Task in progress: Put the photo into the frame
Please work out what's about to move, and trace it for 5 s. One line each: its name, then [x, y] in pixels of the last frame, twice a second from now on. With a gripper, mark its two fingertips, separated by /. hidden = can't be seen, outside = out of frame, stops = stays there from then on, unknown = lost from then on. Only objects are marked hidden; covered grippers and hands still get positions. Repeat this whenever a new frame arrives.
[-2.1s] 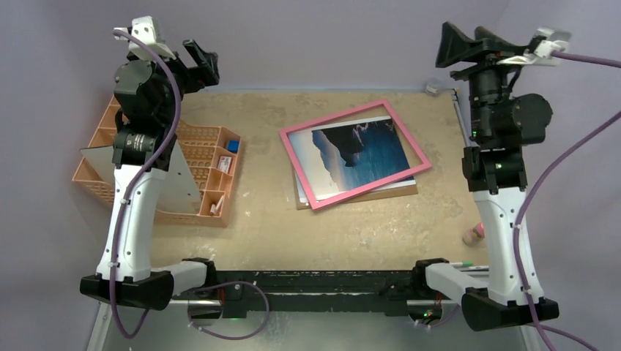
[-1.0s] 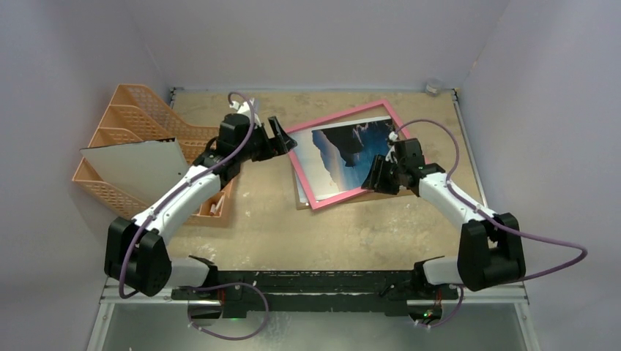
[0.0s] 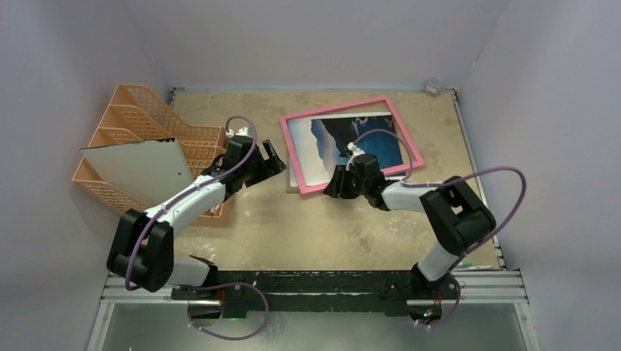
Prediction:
robot's left gripper: [264, 176]/[285, 166] [251, 165]/[272, 153] [230, 154]/[251, 140] [238, 159]/[258, 145] [243, 158]/[262, 145] [260, 170]/[277, 158] [261, 171]/[279, 158] [266, 175]/[283, 161] [271, 177]/[287, 163] [282, 162]/[293, 146] [299, 159]/[302, 153]
robot's right gripper: [325, 191]/[334, 192] [306, 177]/[316, 174] [324, 174]/[339, 161] [326, 174]/[337, 161] [327, 168]/[330, 164] [321, 163]/[330, 151] [325, 174]/[330, 168] [323, 175]/[326, 170] [322, 170]/[325, 165] stops

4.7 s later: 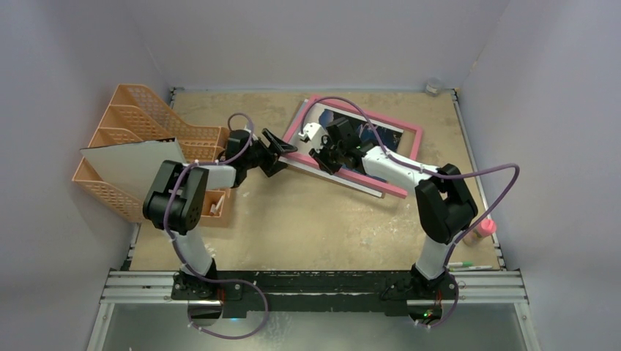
pink wooden picture frame: [355, 142] [358, 140] [361, 138] [365, 136] [382, 139] [391, 135] [385, 125] [359, 124] [333, 149] [329, 171] [330, 181]
robot's left gripper: [287, 164]/[296, 148] [301, 155]/[303, 149] [303, 146]/[305, 140] [305, 138]/[307, 132] [305, 135]/[315, 116] [296, 101]/[307, 84] [290, 117]/[304, 102] [279, 130]/[297, 115] [264, 142]/[286, 129] [257, 166]/[280, 155] [270, 181]/[291, 173]
robot's right gripper: [322, 166]/[325, 162] [322, 166]/[325, 162] [323, 163]/[336, 150] [337, 157]/[344, 150] [354, 141]/[361, 136] [364, 126]/[371, 123] [373, 92]/[380, 90] [365, 81]/[373, 81] [334, 108]/[340, 108] [364, 136]/[369, 138] [375, 161]/[380, 163]

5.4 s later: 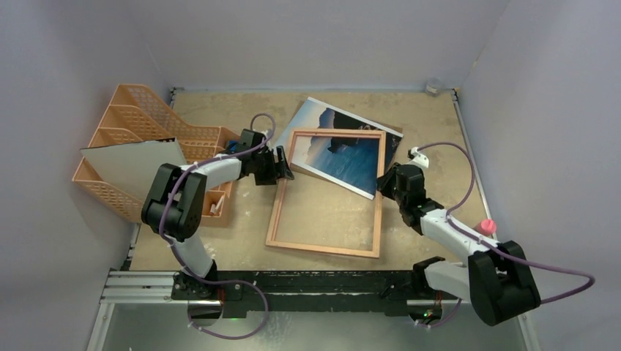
pink wooden picture frame: [331, 189] [330, 191] [331, 192] [337, 195] [344, 200] [346, 201] [346, 201] [346, 200] [347, 199] stops
robot's left gripper: [276, 182]/[293, 177] [278, 182]/[293, 178] [280, 184]/[292, 180] [288, 189]/[300, 187] [293, 198]/[308, 196] [284, 170]/[308, 169] [270, 144]/[292, 141] [264, 137]/[282, 133] [272, 135]/[286, 129] stops
robot's right gripper: [379, 179]/[384, 181] [373, 176]/[382, 182] [377, 181]/[385, 185] [384, 182]/[388, 184] [388, 186]/[396, 189] [383, 162]/[399, 169] [363, 132]/[377, 138] [356, 134]/[370, 138] [356, 135]/[371, 138] [350, 126]/[367, 130] [346, 119]/[362, 123]

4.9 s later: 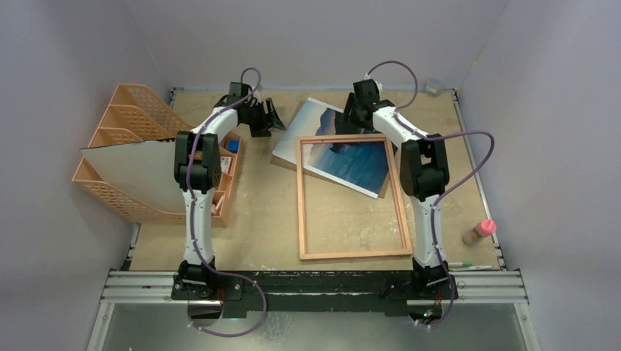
pink wooden picture frame: [349, 196] [349, 196] [350, 196] [352, 196] [352, 196] [352, 196] [367, 186] [392, 181] [393, 180] [393, 180] [388, 175]
seascape photo: [339, 145] [339, 145] [340, 144] [342, 144] [342, 143] [341, 143] [325, 125] [307, 112] [302, 120] [298, 128] [298, 128]
clear plastic sheet: [339, 145] [339, 145] [340, 144] [342, 144] [342, 143] [341, 143] [324, 122] [302, 105] [266, 83] [231, 63] [219, 60]
robot's left gripper: [271, 135]/[284, 129] [272, 135]/[284, 128] [277, 132]/[286, 123] [288, 131]/[292, 122] [289, 128]/[290, 126] [287, 126]/[288, 125] [280, 94]/[281, 93] [259, 83]/[261, 83] [231, 60]/[233, 60] [177, 27]/[180, 27] [179, 30]/[181, 30]
robot's right gripper: [347, 121]/[363, 125] [351, 127]/[367, 129] [351, 128]/[367, 130] [351, 128]/[368, 130] [352, 128]/[368, 130] [350, 127]/[367, 129] [348, 121]/[366, 123] [346, 115]/[363, 118] [357, 130]/[374, 134] [365, 140]/[375, 143] [354, 138]/[358, 139]

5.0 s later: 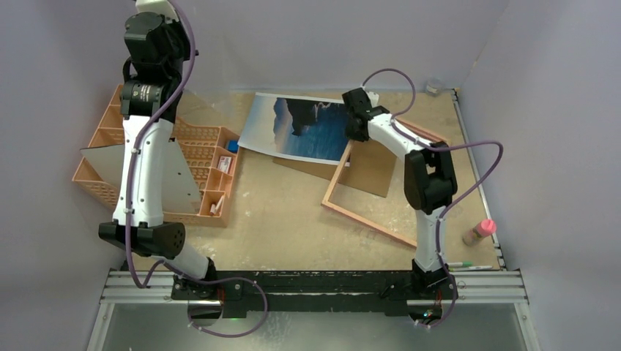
pink wooden picture frame: [388, 175] [372, 175] [371, 179] stops
clear plastic sheet: [218, 60] [215, 54] [230, 58] [263, 68] [291, 82] [308, 95] [312, 104] [315, 115] [319, 129] [323, 134] [338, 154]
robot's left gripper: [179, 31]/[181, 30] [166, 25]/[168, 24] [182, 26]/[185, 26] [227, 43]/[229, 44] [250, 67]/[251, 68] [250, 82]/[251, 84] [255, 81]/[256, 83] [247, 62]/[258, 87] [195, 35]/[231, 50] [208, 54]/[240, 62] [231, 85]/[256, 86]
robot's right gripper: [352, 137]/[356, 138] [328, 147]/[332, 147] [315, 152]/[331, 154] [346, 67]/[372, 69] [331, 70]/[351, 43] [331, 98]/[336, 82] [337, 105]/[339, 98] [338, 102]/[338, 102] [338, 107]/[338, 107] [339, 100]/[339, 100] [352, 123]/[352, 123]

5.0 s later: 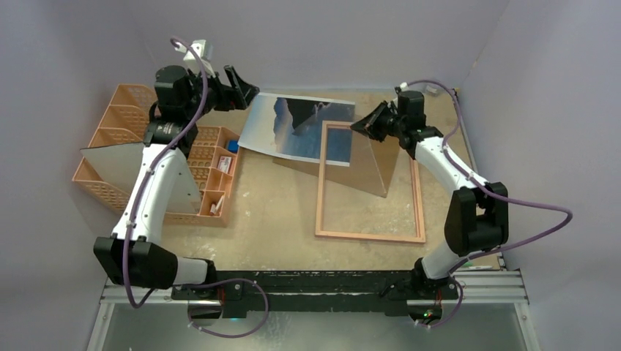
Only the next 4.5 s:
clear plastic sheet: [339, 155] [351, 170] [364, 175] [367, 178] stops
robot's left gripper: [233, 88]/[257, 88] [269, 134]/[286, 128] [294, 157]/[310, 151] [303, 163]/[317, 157] [311, 161]/[321, 157] [311, 161]/[321, 157] [312, 163]/[321, 159] stops
robot's right gripper: [353, 126]/[353, 126] [381, 150]/[381, 150] [396, 151]/[396, 151] [396, 156]/[396, 156] [399, 156]/[399, 156] stops

